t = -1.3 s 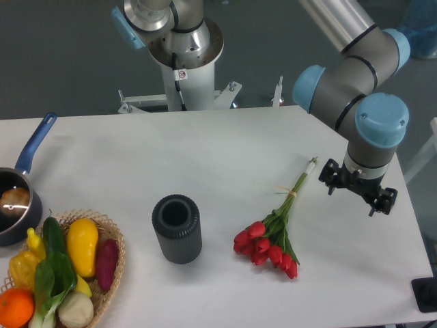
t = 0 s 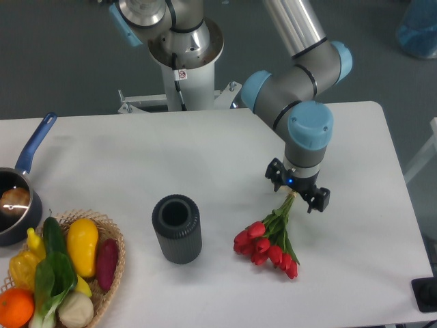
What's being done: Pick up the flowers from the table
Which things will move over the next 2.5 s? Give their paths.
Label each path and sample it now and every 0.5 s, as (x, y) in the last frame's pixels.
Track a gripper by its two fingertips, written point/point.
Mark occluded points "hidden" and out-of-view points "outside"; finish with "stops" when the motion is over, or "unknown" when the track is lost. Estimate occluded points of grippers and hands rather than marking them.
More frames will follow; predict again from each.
bunch of red tulips: (275, 229) (276, 230) (276, 231) (278, 232) (293, 232) (320, 228)
gripper: (308, 208)/(277, 188) (297, 228)/(265, 210) (291, 239)/(264, 223) (279, 234)/(279, 234) (292, 234)/(292, 234) (322, 228)/(322, 228)

